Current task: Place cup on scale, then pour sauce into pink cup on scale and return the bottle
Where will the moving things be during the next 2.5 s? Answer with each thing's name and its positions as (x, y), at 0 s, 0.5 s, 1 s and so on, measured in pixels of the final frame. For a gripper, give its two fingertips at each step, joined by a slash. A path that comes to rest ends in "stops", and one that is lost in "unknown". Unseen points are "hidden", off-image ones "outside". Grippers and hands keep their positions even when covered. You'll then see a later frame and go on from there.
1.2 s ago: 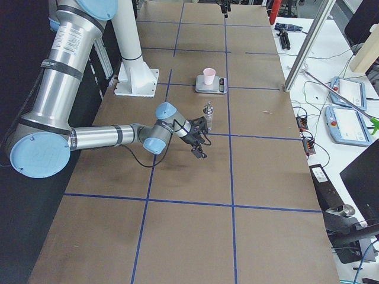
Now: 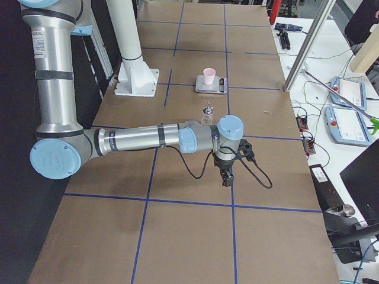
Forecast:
robot's left gripper: outside outside/(214, 1) outside/(215, 4) (218, 0)/(215, 4) outside/(217, 4) outside/(218, 4)
robot's right gripper: (217, 166)/(225, 184) (212, 164)/(219, 182) (213, 166)/(219, 185) (213, 168)/(219, 187) stops

